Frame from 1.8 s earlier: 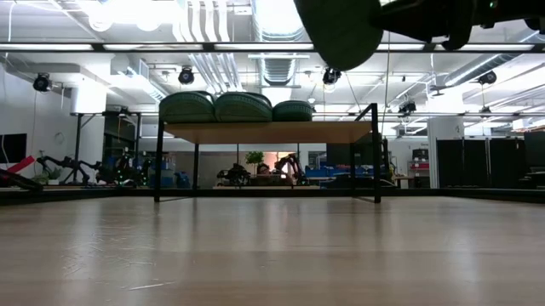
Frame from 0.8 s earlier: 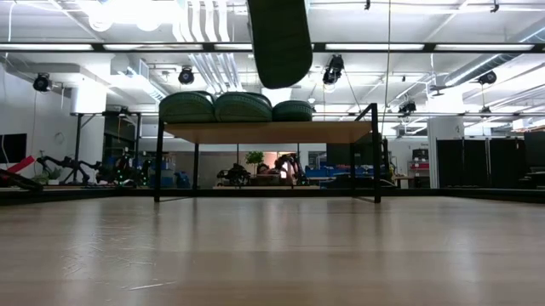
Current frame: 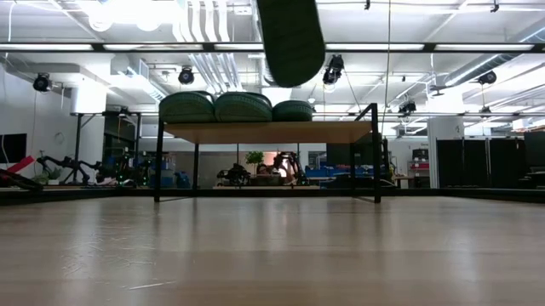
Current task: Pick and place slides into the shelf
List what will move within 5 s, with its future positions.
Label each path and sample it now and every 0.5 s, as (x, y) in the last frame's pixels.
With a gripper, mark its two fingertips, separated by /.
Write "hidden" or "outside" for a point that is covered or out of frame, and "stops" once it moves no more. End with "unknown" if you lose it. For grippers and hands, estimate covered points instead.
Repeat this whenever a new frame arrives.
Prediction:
green slide sandal: (290, 21) (290, 20) (290, 19) (294, 19) (310, 20) (327, 21) (338, 33) (338, 57) (335, 70) stops
robot's right gripper: outside outside outside outside outside outside outside (340, 26)/(340, 23) (335, 39)/(335, 36) (339, 47)/(338, 44) (341, 38)/(340, 35)

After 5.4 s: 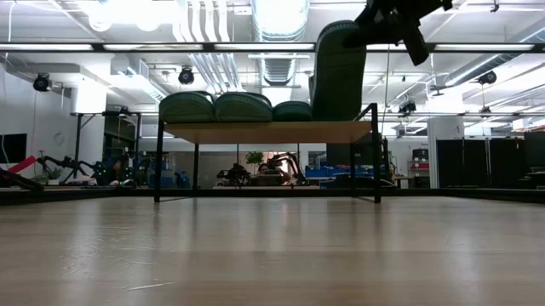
green slide sandal: (339, 73) (340, 74) (336, 88) (336, 89) (338, 92) (339, 98) (342, 106) stops
robot's left gripper: outside outside outside outside outside outside outside outside outside outside (147, 16)/(145, 15)
robot's right gripper: (343, 43)/(342, 40) (343, 48)/(342, 45) (338, 67)/(337, 64) (336, 68)/(335, 65) (341, 79)/(338, 69) (351, 91)/(349, 83) (346, 76)/(345, 81) outside outside outside/(368, 5) outside/(368, 8)

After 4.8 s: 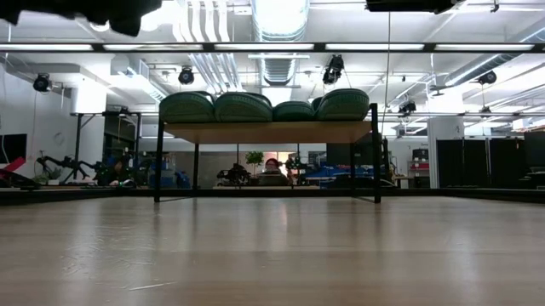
robot's left gripper: outside (136, 38)/(135, 37) (109, 41)/(107, 41) (123, 61)/(121, 61) (126, 79)/(126, 79) (130, 85)/(130, 85) (130, 84)/(130, 84) (131, 83)/(131, 83) (131, 83)/(131, 83) (126, 79)/(126, 79) (121, 71)/(121, 71)
robot's right gripper: outside/(368, 7) outside/(368, 8) (366, 2)/(369, 9) (365, 3)/(368, 10) (366, 4)/(368, 11) (361, 36)/(363, 44) (334, 63)/(334, 63) (394, 60)/(394, 60) (431, 63)/(431, 63) (436, 75)/(436, 75) (436, 74)/(436, 74)

